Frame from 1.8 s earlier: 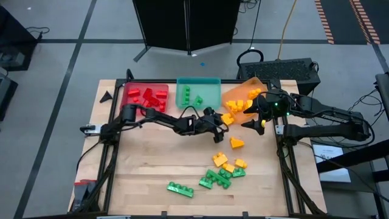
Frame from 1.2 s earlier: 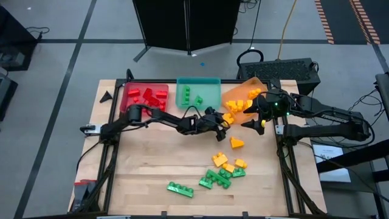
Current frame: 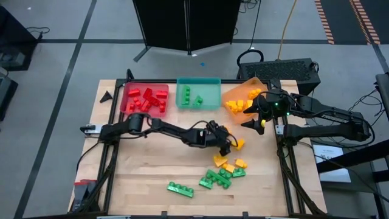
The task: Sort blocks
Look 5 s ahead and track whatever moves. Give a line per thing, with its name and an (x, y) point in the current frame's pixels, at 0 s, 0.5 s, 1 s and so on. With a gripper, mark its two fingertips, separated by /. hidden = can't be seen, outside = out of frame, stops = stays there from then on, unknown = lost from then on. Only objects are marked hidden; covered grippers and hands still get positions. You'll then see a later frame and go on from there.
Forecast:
large yellow stepped block: (224, 131) hidden hidden hidden hidden hidden (220, 103) (227, 94) (230, 101) (232, 105) (232, 106)
robot's left gripper: (221, 134)/(227, 145) (211, 129)/(218, 140) (209, 126)/(215, 137) (207, 126)/(214, 137) (206, 129)/(213, 140) (207, 129)/(213, 138) (219, 96)/(227, 106) (228, 87)/(235, 99) (232, 96)/(237, 109) (233, 99)/(237, 113) (232, 99)/(237, 113)
robot's right gripper: (241, 124)/(244, 113) (241, 125)/(243, 113) (242, 125)/(243, 113) (242, 125)/(243, 113) (242, 125)/(243, 113) (242, 125)/(244, 113) (246, 111)/(246, 96) (244, 97)/(245, 79) (237, 107)/(233, 89) (233, 110)/(228, 92) (232, 109)/(228, 94)

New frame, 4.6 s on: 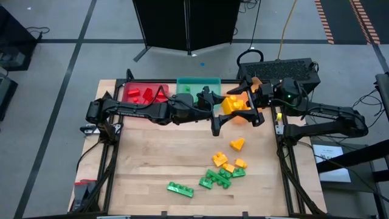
large yellow stepped block: (232, 106) (232, 106) (232, 106) (231, 102) (236, 96) (244, 91) (246, 91) (244, 93) (241, 95) stops
robot's left gripper: (232, 99)/(237, 113) (232, 99)/(237, 113) (233, 101)/(237, 117) (225, 102)/(231, 120) (203, 105)/(209, 123) (183, 94)/(192, 109) (170, 101)/(180, 112) (169, 101)/(180, 112) (185, 109)/(192, 122) (218, 132)/(217, 149) (229, 146)/(222, 161)
robot's right gripper: (232, 111)/(227, 93) (232, 109)/(228, 95) (232, 110)/(227, 95) (231, 108)/(227, 94) (228, 89)/(231, 77) (236, 85)/(241, 78) (238, 90)/(245, 86) (237, 91)/(245, 87) (233, 86)/(237, 79) (253, 94)/(255, 84) (259, 101)/(260, 92)

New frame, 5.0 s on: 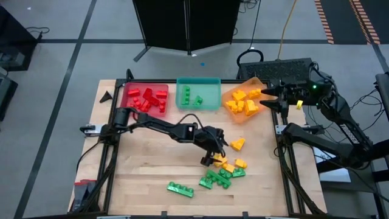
large yellow square block: (220, 159) (220, 159) (220, 159) (220, 160) (219, 157) (219, 139) (218, 118) stops
robot's left gripper: (228, 147)/(222, 162) (228, 156)/(219, 170) (226, 156)/(218, 170) (225, 156)/(218, 169) (225, 152)/(221, 163) (228, 137)/(227, 150) (226, 111)/(228, 123) (228, 112)/(230, 122) stops
robot's right gripper: (259, 101)/(260, 92) (260, 102)/(261, 93) (260, 103)/(261, 94) (260, 103)/(261, 94) (260, 103)/(261, 94) (260, 100)/(260, 88) (253, 104)/(252, 87) (233, 118)/(231, 102) (226, 123)/(223, 109) (219, 121)/(218, 110) (219, 117)/(218, 112)

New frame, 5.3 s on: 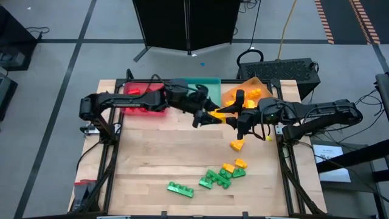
large yellow square block: (218, 116) (232, 95) (246, 86) (239, 90) (232, 94) stops
yellow sloped block: (238, 144) (238, 144) (238, 144) (238, 144) (238, 144) (238, 144) (238, 144) hidden (230, 103) (236, 99) (243, 95)
robot's left gripper: (224, 113)/(222, 123) (198, 87)/(200, 101) (168, 75)/(174, 89) (170, 87)/(175, 100) (171, 92)/(176, 105) (171, 99)/(175, 113) (170, 101)/(174, 115) (170, 102)/(173, 116) (169, 98)/(173, 113) stops
robot's right gripper: (219, 116)/(218, 111) (231, 95)/(233, 90) (244, 88)/(247, 84) (243, 100)/(249, 94) (234, 98)/(237, 88) (237, 138)/(235, 127) (240, 149)/(235, 140) (236, 147)/(234, 142) (225, 119)/(226, 113) (249, 95)/(253, 93) (242, 92)/(254, 84)

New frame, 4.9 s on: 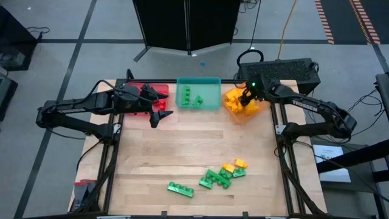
small yellow block: (241, 164) (241, 164) (241, 164) (241, 164) (240, 163) (240, 160) (242, 114) (244, 97) (245, 89) stops
robot's left gripper: (169, 97)/(173, 111) (168, 101)/(173, 116) (169, 103)/(172, 118) (169, 103)/(172, 118) (168, 103)/(172, 118) (168, 104)/(171, 119) (167, 102)/(172, 117) stops
robot's right gripper: (242, 95)/(252, 89) (242, 110)/(248, 101) (243, 155)/(247, 145) (241, 165)/(245, 154) (238, 167)/(242, 155) (237, 159)/(239, 156) (241, 114)/(245, 112) (251, 89)/(255, 88) (249, 87)/(253, 86) (244, 82)/(253, 81) (238, 68)/(244, 62)

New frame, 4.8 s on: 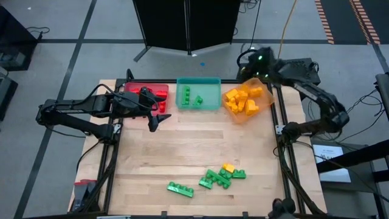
small green block: (239, 174) (239, 174) (239, 174) (239, 174) (239, 174) (238, 174) (238, 174) hidden (229, 139) (211, 89) hidden
robot's left gripper: (166, 100)/(172, 114) (166, 100)/(172, 114) (163, 100)/(167, 115) (160, 100)/(164, 116) (161, 101)/(165, 117) (163, 104)/(167, 119) (163, 104)/(167, 119) (163, 105)/(167, 120) (163, 104)/(167, 120) (161, 99)/(166, 115) (161, 99)/(166, 114)
robot's right gripper: (241, 71)/(249, 67) (241, 95)/(243, 86) (248, 142)/(248, 133) (241, 173)/(241, 164) (241, 180)/(242, 172) (239, 182)/(239, 172) (239, 180)/(241, 170) (241, 174)/(242, 170) (230, 142)/(232, 138) (208, 93)/(211, 89) (204, 91)/(207, 89)

